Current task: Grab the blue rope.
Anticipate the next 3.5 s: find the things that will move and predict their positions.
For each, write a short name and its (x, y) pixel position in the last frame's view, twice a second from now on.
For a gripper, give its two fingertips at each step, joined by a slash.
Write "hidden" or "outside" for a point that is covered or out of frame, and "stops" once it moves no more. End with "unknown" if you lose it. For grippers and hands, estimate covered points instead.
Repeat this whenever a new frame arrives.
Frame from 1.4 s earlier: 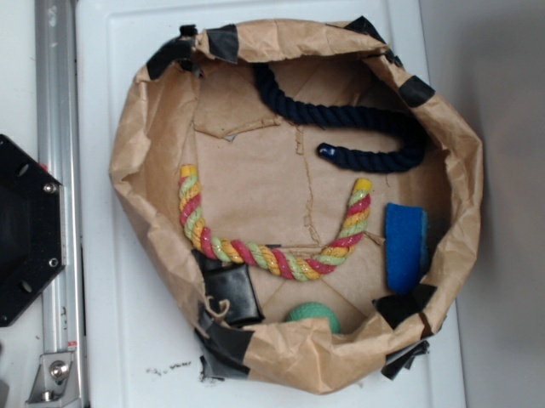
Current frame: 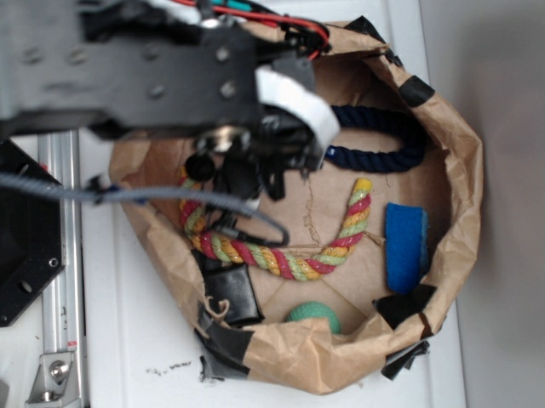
dark blue rope: (350, 124) (350, 124) (350, 124) (350, 126) (344, 130) (335, 128) (309, 135) (295, 137)
black robot gripper: (237, 208)/(266, 109) (260, 184)/(293, 92) (283, 160)/(319, 75) (301, 165)/(336, 85) (313, 150)/(334, 102) (304, 140)/(316, 109) (282, 150)/(290, 122) (287, 162)/(288, 127)

